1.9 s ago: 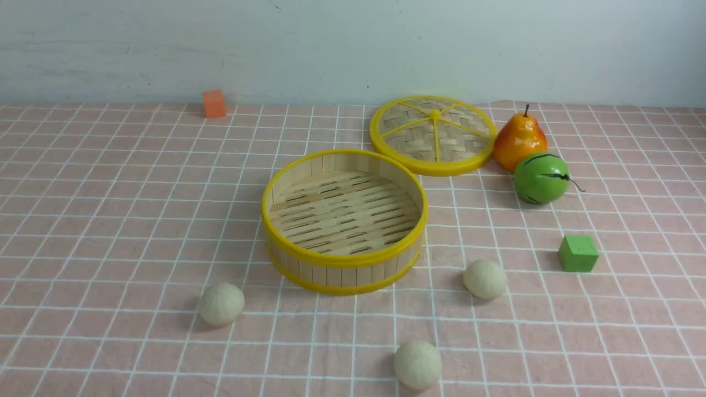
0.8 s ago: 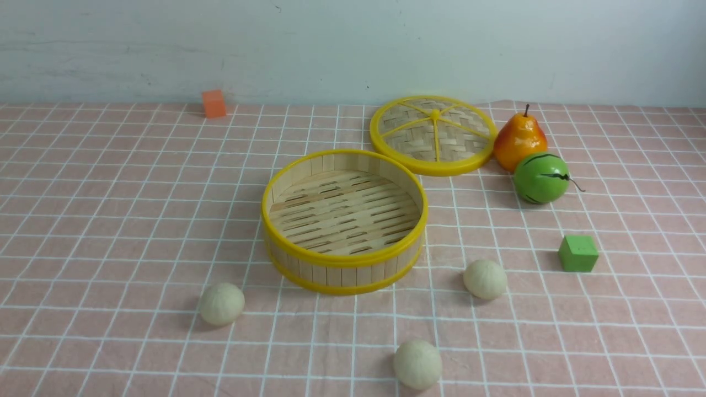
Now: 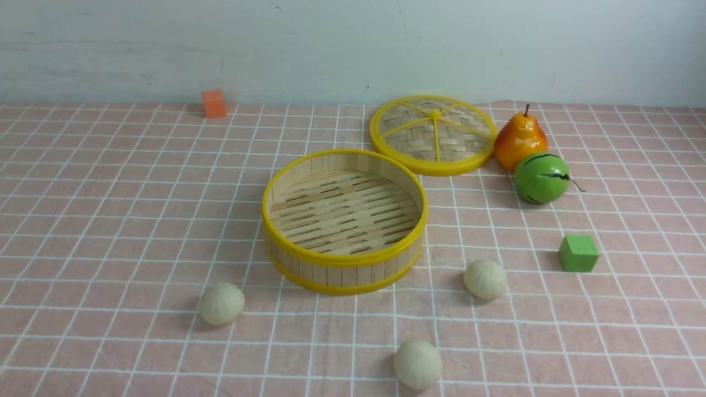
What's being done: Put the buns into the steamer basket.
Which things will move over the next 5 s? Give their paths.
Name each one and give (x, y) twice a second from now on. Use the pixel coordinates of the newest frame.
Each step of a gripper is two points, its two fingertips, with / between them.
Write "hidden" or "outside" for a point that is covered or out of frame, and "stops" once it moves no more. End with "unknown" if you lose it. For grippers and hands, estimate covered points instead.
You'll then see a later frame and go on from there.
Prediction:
white bun: (222, 303) (222, 303) (222, 303) (222, 303) (221, 304) (221, 304) (247, 283) (281, 257) (314, 230) stops
robot's left gripper: outside outside (38, 394)/(38, 376) (58, 309)/(58, 309) (171, 310)/(173, 310) (198, 294)/(243, 304) (232, 282)/(242, 284) (331, 196)/(334, 197) (301, 223)/(337, 236) (223, 46)/(280, 58) (18, 49)/(99, 57)
robot's right gripper: outside outside outside outside (545, 328)/(546, 327) (519, 343)/(520, 342) (519, 344)/(520, 341) (497, 336)/(500, 333) (491, 353)/(510, 332) (447, 297)/(485, 264) (396, 364)/(426, 328)

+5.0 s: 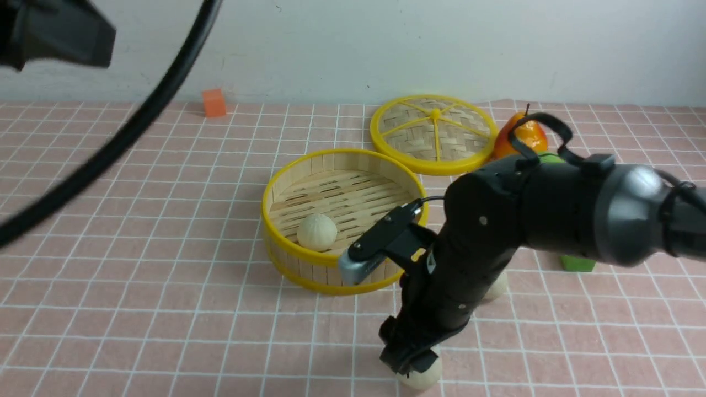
white bun: (418, 365) (420, 342) (398, 277) (382, 226) stops
white bun: (485, 279) (485, 279) (485, 279) (485, 279) (485, 279) (485, 279) (472, 264) (419, 200) (361, 192) (362, 196) (363, 200)
robot's left gripper: (18, 49)/(99, 57) outside outside outside outside outside outside outside outside outside outside
robot's right gripper: (396, 364)/(426, 328) (410, 343)/(414, 338) (351, 189)/(354, 188) (366, 231)/(394, 218) (414, 182)/(454, 159) (476, 270)/(510, 257) (479, 275)/(487, 272) (404, 168)/(407, 168) (354, 197)/(368, 196) (364, 135)/(400, 128) outside

